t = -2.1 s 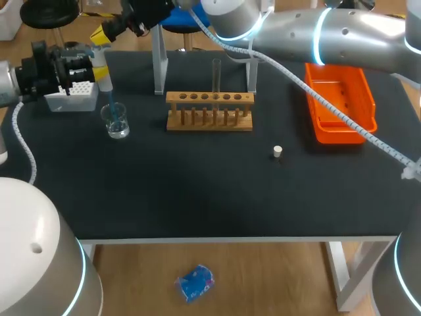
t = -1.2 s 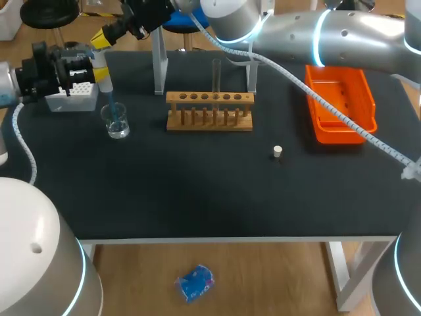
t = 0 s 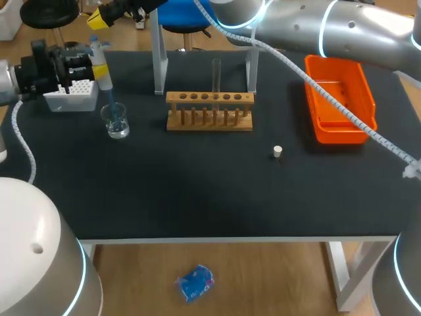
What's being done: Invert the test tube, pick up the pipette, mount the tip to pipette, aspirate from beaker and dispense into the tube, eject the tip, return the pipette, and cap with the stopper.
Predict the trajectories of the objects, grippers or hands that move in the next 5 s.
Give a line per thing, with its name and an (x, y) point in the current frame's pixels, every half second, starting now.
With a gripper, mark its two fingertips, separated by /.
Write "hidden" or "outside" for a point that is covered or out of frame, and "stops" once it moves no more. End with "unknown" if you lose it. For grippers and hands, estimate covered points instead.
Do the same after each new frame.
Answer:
robot's right gripper: (88, 26)/(88, 26) (111, 30)/(107, 19) (151, 45)/(143, 20) (155, 48)/(148, 22) (202, 48)/(197, 24) (232, 61)/(226, 37) (241, 77)/(236, 55) (242, 78)/(237, 56) (238, 77)/(232, 56) (233, 75)/(227, 55) (232, 75)/(226, 55)

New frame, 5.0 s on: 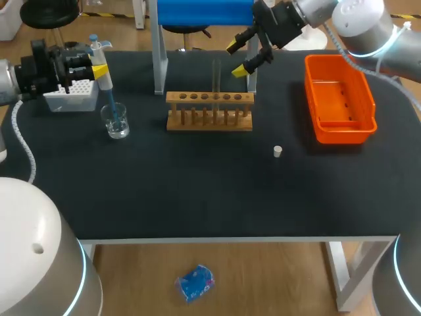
white and blue pipette: (103, 78) (102, 74) (98, 67) (98, 66) (97, 51) (94, 18) (94, 9) (134, 6) (175, 6) (206, 7) (209, 7)
robot's left gripper: (105, 59)/(107, 65) (103, 57)/(105, 63) (99, 48)/(101, 54) (100, 47)/(102, 53) (100, 32)/(102, 39) outside outside outside outside outside outside

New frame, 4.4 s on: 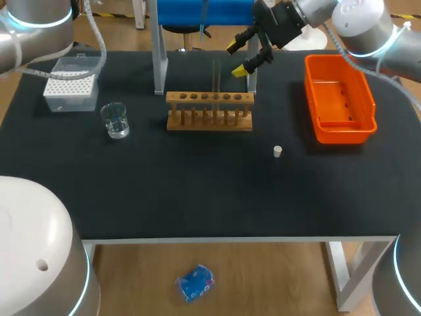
white and blue pipette: (205, 7) (208, 7) (212, 7) (218, 5) stops

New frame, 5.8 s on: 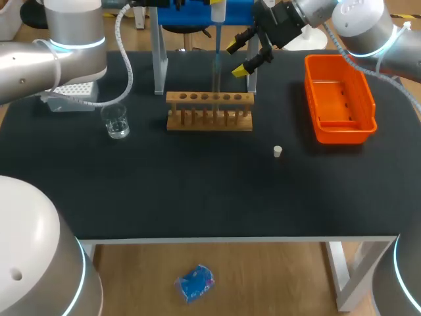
white and blue pipette: (218, 9) (218, 10) (218, 10) (218, 13) (218, 15) (218, 17) (218, 19) stops
robot's left gripper: outside outside outside outside outside/(227, 1) outside/(227, 4) (226, 1)/(226, 7) stops
robot's right gripper: (232, 75)/(226, 55) (232, 75)/(226, 55) (232, 75)/(226, 55) (232, 75)/(226, 55) (232, 75)/(226, 55) (232, 75)/(226, 55) (232, 75)/(226, 55) (232, 75)/(226, 55) (232, 75)/(226, 55) (232, 75)/(226, 55) (242, 63)/(236, 42)

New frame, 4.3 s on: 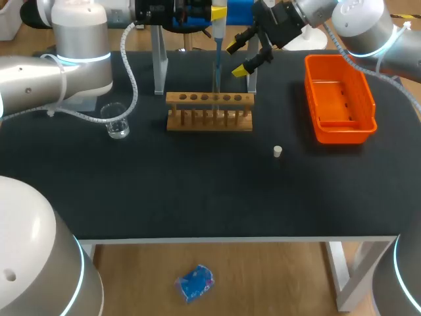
robot's right gripper: (232, 75)/(226, 55) (234, 72)/(228, 51) (255, 46)/(248, 23) outside outside outside outside outside outside outside outside

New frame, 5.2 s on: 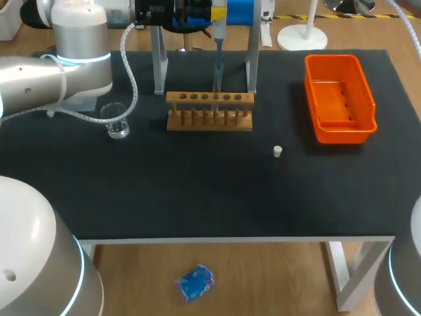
robot's right gripper: outside outside outside outside outside outside outside outside outside outside (277, 12)/outside

